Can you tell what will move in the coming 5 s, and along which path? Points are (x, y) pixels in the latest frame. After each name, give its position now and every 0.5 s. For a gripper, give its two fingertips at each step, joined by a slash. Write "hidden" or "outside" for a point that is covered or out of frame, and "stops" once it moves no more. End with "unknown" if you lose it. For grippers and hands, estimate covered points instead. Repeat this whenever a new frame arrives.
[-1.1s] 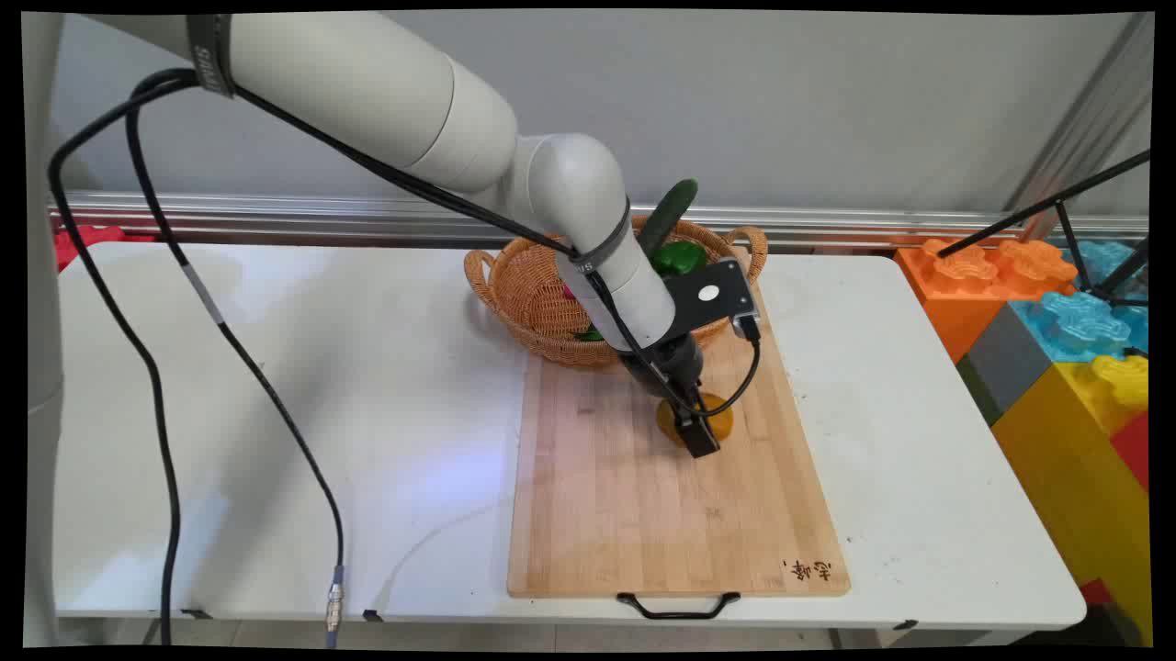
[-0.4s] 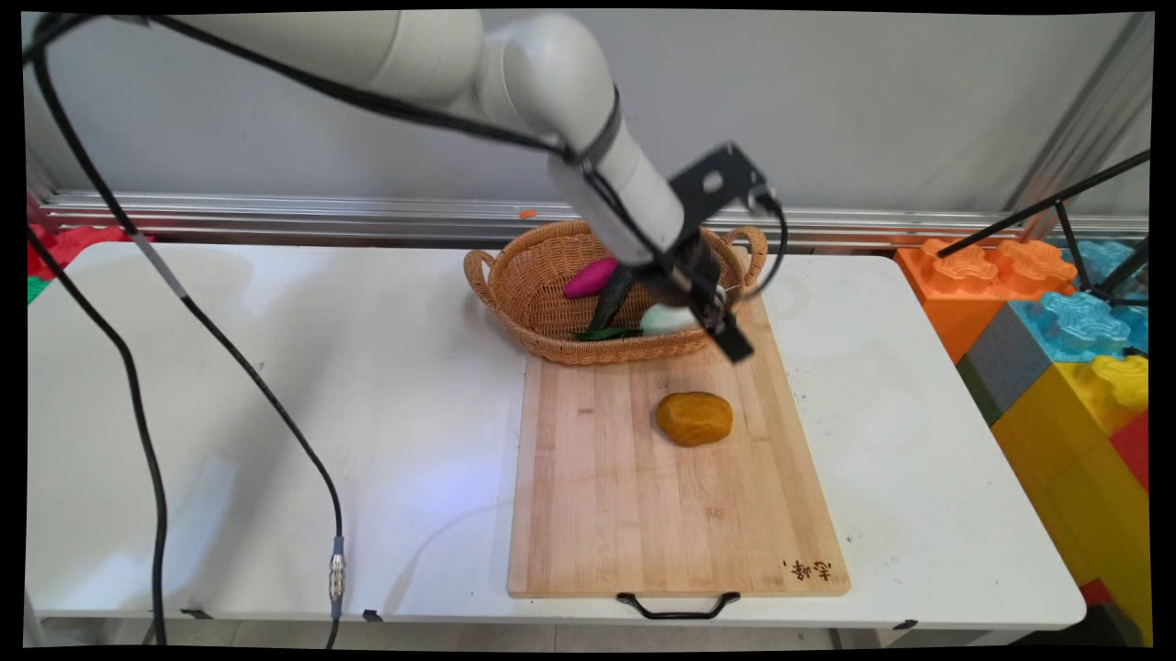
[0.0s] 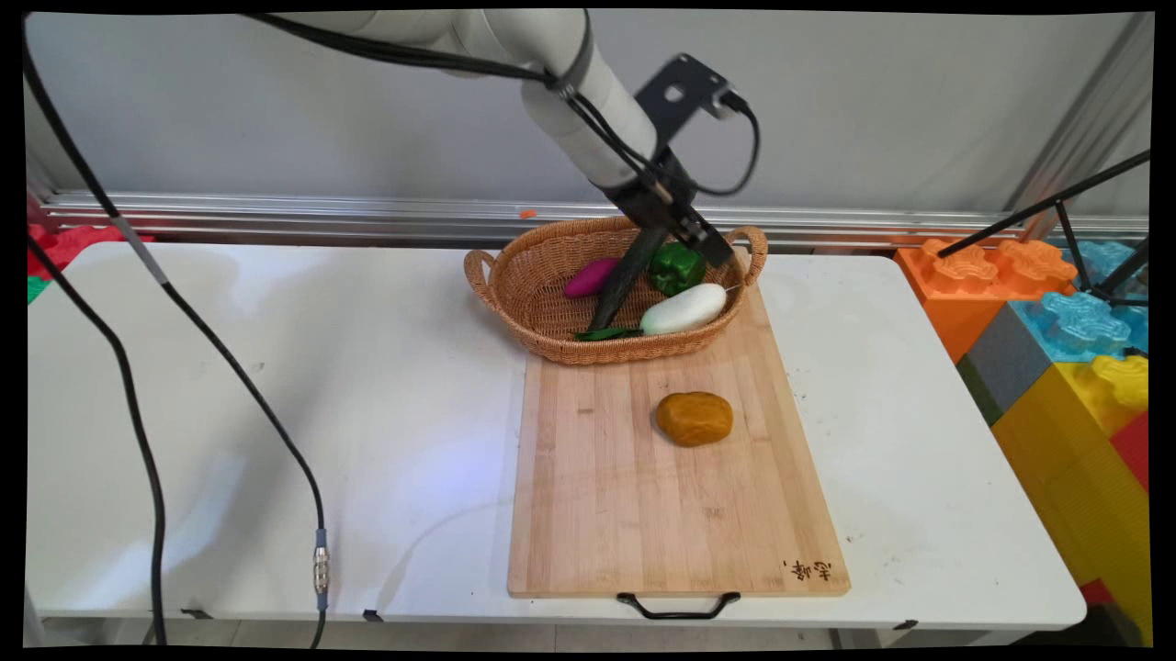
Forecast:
long green cucumber: (639, 253) (639, 253) (639, 253) (640, 253) (640, 253) (638, 247) (645, 219) (676, 211) (702, 267) (714, 358) (715, 431)
black robot gripper: (720, 261)/(691, 235) (684, 234)/(649, 216) (660, 244)/(627, 228) (655, 263)/(628, 242) (650, 266)/(630, 247) (643, 255)/(630, 242) (649, 229)/(636, 215) (674, 225)/(661, 209) (691, 285)/(680, 264) (691, 378)/(683, 354) (687, 451)/(682, 424)

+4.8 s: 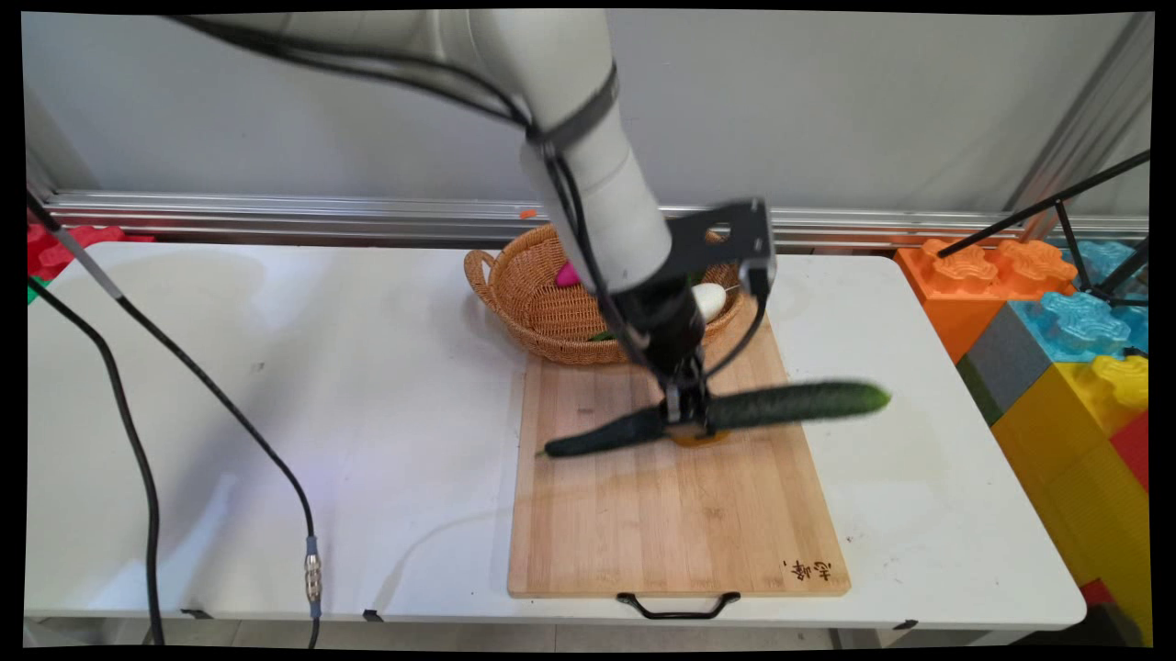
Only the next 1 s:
long green cucumber: (720, 413) (707, 457) (693, 502)
black robot gripper: (691, 433)/(685, 408) (682, 477)/(677, 449) (672, 521)/(669, 490)

